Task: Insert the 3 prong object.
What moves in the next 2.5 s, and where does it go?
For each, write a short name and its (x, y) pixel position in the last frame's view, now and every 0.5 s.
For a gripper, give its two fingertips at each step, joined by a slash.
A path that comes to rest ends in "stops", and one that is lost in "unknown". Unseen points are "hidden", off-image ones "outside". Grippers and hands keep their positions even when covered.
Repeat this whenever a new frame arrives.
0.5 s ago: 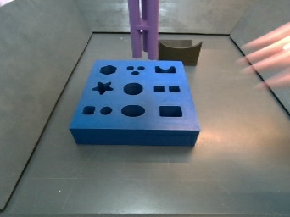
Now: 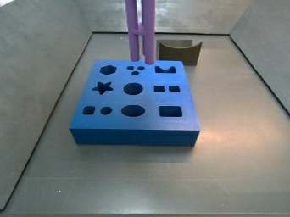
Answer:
purple three-prong peg: (141, 24) (133, 30) (131, 32) (133, 35) (133, 38) (130, 48)
robot gripper: outside (110, 2)/(147, 7) (112, 9)/(145, 14) (117, 14)/(143, 21) (119, 18)/(141, 25) (117, 30)/(137, 40)

